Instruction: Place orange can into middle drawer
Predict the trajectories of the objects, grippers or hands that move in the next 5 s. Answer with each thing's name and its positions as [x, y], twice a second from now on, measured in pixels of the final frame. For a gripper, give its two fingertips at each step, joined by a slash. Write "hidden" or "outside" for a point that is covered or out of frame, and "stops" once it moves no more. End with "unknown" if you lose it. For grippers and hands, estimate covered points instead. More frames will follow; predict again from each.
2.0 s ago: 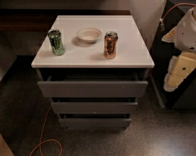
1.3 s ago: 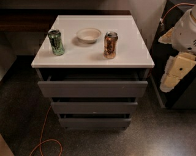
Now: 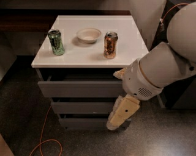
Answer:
robot gripper: [114, 74]/[110, 128] [103, 84]/[98, 139] [96, 93]/[89, 145] [92, 99]/[87, 148] [92, 100]/[88, 146] [92, 100]/[89, 145] [93, 102]/[90, 143] [94, 103]/[92, 140] [94, 103]/[92, 137] [95, 102]/[94, 134] [96, 101]/[95, 131]

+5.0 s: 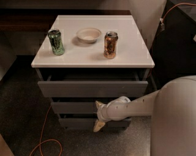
gray drawer: [94, 104] [94, 104] [94, 104] [94, 105] [94, 105] [94, 105] [94, 106] [94, 107] [94, 109] stops
robot gripper: [96, 101]/[95, 131] [97, 100]/[96, 129] [98, 98]/[96, 126] [98, 100]/[96, 120] [98, 101]/[96, 114] [98, 103]/[96, 111] [97, 104]/[96, 112] [96, 105]/[95, 113] [94, 110]/[93, 116] [93, 111]/[92, 117] [92, 113]/[92, 119]

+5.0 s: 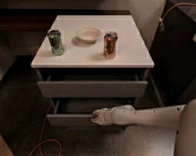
robot gripper: [92, 113]/[92, 119] [92, 111]/[89, 124] [90, 105]/[81, 138] [88, 108]/[82, 126] [88, 111]/[86, 117] [90, 112]/[89, 114] [92, 112]/[92, 113] [94, 111]/[93, 112] stops

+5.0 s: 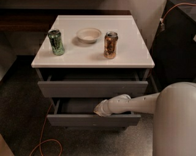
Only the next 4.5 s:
gray drawer: [94, 110] [94, 111] [94, 112] [94, 113] [94, 113] [94, 114] [94, 116] [94, 119] [93, 122] [93, 123]
robot gripper: [94, 110]/[94, 112] [94, 111]/[93, 113] [93, 112]/[92, 114] [91, 112]/[91, 114] [90, 113]/[90, 115] [89, 115]/[89, 117] [88, 120]/[88, 121] [86, 124]/[85, 126] [84, 129]/[83, 131] [82, 132]/[82, 134]

